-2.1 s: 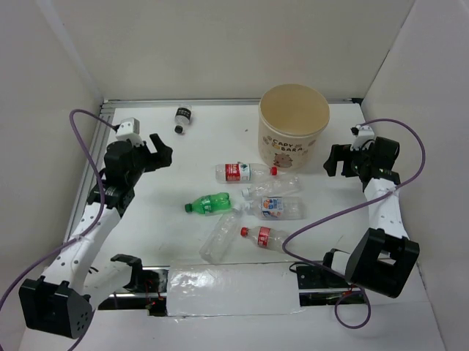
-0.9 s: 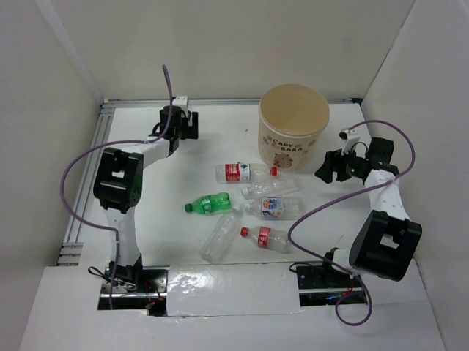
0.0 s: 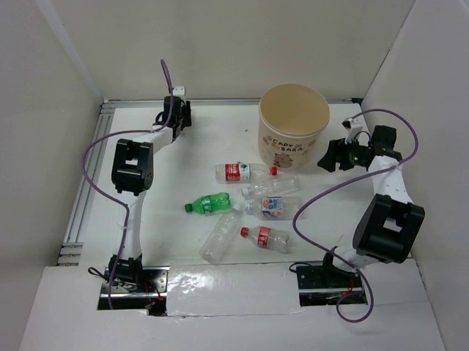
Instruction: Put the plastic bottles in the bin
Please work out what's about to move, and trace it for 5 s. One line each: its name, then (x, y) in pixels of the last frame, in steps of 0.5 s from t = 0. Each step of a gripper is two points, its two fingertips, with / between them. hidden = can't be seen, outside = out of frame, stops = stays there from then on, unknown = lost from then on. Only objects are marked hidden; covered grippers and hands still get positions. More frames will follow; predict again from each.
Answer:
small black-label bottle: hidden (195, 109) (264, 93) (300, 116) (299, 130) hidden hidden hidden (296, 118) (296, 119) hidden
green bottle: (209, 204) (209, 204) (209, 204) (209, 204) (209, 204) (209, 204) (209, 204) (211, 204) (218, 194) (233, 157) (269, 101)
blue-label bottle: (275, 208) (275, 208) (275, 208) (275, 208) (273, 207) (271, 177) (270, 124) (271, 126) (255, 150) (249, 140) (249, 140)
clear bottle with blue-white cap: (273, 187) (273, 187) (273, 187) (273, 187) (273, 187) (273, 187) (273, 187) (275, 196) (283, 223) (290, 245) (291, 245)
small red-label cola bottle: (267, 238) (267, 238) (267, 238) (267, 238) (267, 238) (267, 238) (267, 238) (267, 238) (263, 243) (256, 253) (256, 253)
robot's left gripper: (176, 117)/(187, 117) (184, 118)/(196, 119) (265, 94)/(274, 101) (283, 105)/(300, 115) (218, 118)/(241, 128) (192, 193)/(213, 201) (195, 200)/(215, 209) (199, 203)/(216, 211) (203, 203)/(217, 210) (219, 157)/(233, 166) (266, 88)/(279, 95)
robot's right gripper: (318, 163)/(333, 159) (314, 168)/(315, 167) (296, 190)/(302, 178) (292, 201)/(299, 181) (285, 213)/(284, 192) (284, 208)/(282, 194) (281, 137)/(288, 121) (290, 129)/(305, 106) (296, 127)/(312, 106) (306, 146)/(318, 129) (303, 175)/(311, 162)

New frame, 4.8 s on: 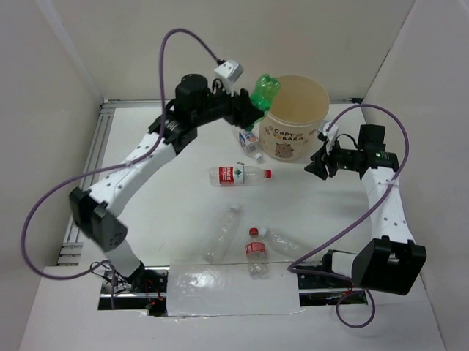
green bottle: (262, 100) (281, 101) (286, 117) (285, 122) (284, 121) (284, 121) (284, 121) (284, 121) hidden hidden hidden
large red-label bottle: (239, 175) (239, 175) (239, 175) (239, 175) (239, 177) (253, 108) (275, 100) (291, 122) hidden hidden hidden
clear white-capped bottle: (221, 235) (221, 235) (221, 235) (221, 235) (221, 235) (223, 234) (224, 233) (230, 217) (278, 101) (285, 91) (270, 84)
beige capybara bin: (293, 118) (293, 118) (293, 118) (293, 118) (293, 118) (293, 118) (293, 118) (292, 118) (292, 118) (299, 104) (303, 96)
robot's left gripper: (249, 103)/(263, 113) (278, 91)/(291, 92) (242, 109)/(262, 113) (182, 209)/(203, 211) (190, 224)/(210, 229) (200, 225)/(220, 232) (214, 225)/(234, 236) (229, 215)/(240, 222) (279, 92)/(292, 98) (285, 86)/(298, 87) (283, 63)/(292, 60)
robot's right gripper: (305, 168)/(310, 158) (299, 191)/(310, 171) (278, 197)/(282, 173) (244, 182)/(243, 159) (232, 182)/(230, 173) (230, 112)/(233, 98) (264, 97)/(275, 77) (304, 102)/(313, 90) (306, 178)/(316, 160) (306, 197)/(308, 192) (304, 201)/(309, 188)

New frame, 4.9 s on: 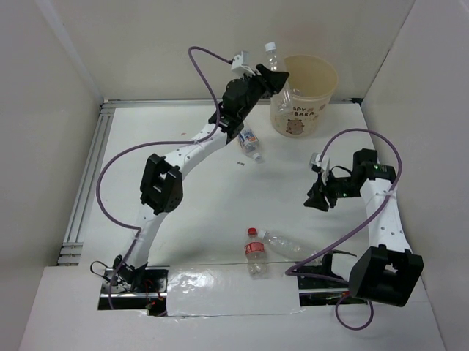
green bottle: hidden hidden hidden hidden hidden (283, 129) (281, 146) stops
large red-label bottle: hidden hidden (295, 96) hidden hidden hidden hidden (292, 146) stops
clear white-capped bottle: (278, 80) (241, 99) (212, 132) (208, 152) (212, 156) (227, 138) (248, 105) (274, 98) (295, 121) (302, 150) (302, 150)
beige capybara bin: (303, 96) (303, 96) (303, 96) (304, 95) (301, 103) (294, 128) (295, 144) stops
robot's left gripper: (278, 76)/(288, 73) (260, 83)/(270, 81) (212, 125)/(223, 128) (206, 146)/(217, 149) (214, 152)/(225, 156) (229, 138)/(239, 143) (249, 97)/(260, 101) (278, 88)/(289, 91) (288, 102)/(307, 106) (224, 110)/(247, 119) (207, 207)/(228, 213)
robot's right gripper: (304, 204)/(307, 194) (311, 147)/(325, 128) (298, 103)/(310, 82) (292, 106)/(298, 91) (290, 125)/(291, 122) (286, 134)/(287, 132) (288, 165)/(288, 154) (290, 174)/(292, 146) (296, 174)/(302, 152) (287, 219)/(285, 199) (277, 249)/(273, 228)

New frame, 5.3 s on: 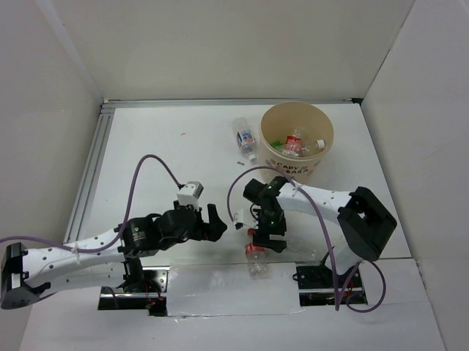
clear bottle with blue-white cap: (289, 246) (286, 244) (260, 160) (274, 116) (289, 142) stops
small red-label cola bottle: (256, 253) (256, 253) (256, 253) (256, 253) (255, 253) (250, 249) (266, 192) (289, 114) (311, 141) (306, 149) (306, 149)
robot's left gripper: (203, 221)/(226, 225) (191, 218)/(211, 222) (204, 227)/(224, 235) (222, 228)/(243, 238) (241, 240)/(264, 249) (243, 251)/(259, 256) (264, 166)/(282, 172) (285, 106)/(304, 108) (257, 96)/(280, 95) (229, 117)/(248, 112) (230, 134)/(250, 130)
robot's right gripper: (279, 251)/(277, 230) (279, 246)/(280, 233) (229, 165)/(230, 149) (272, 95)/(283, 81) (286, 137)/(305, 121) (296, 142)/(316, 128) (311, 154)/(326, 145) (317, 162)/(335, 153) (315, 169)/(338, 161) (315, 171)/(338, 164) (314, 174)/(336, 167)

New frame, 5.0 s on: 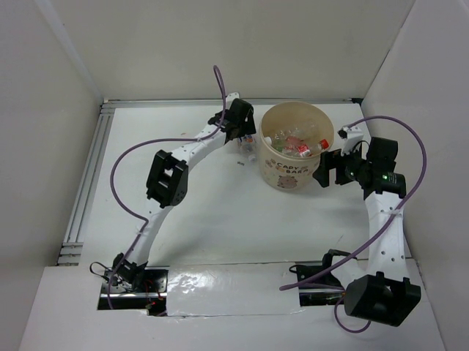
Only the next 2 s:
blue-label bottle: (247, 140) (240, 142) (233, 134) (296, 105) (300, 125)
robot's left gripper: (230, 133)/(250, 129) (233, 142)/(250, 139) (217, 132)/(235, 128) (294, 99)/(313, 103) (290, 115)/(313, 119)
robot's right gripper: (314, 174)/(336, 167) (313, 173)/(334, 167) (319, 175)/(320, 174) (317, 181)/(321, 178) (310, 186)/(329, 172)

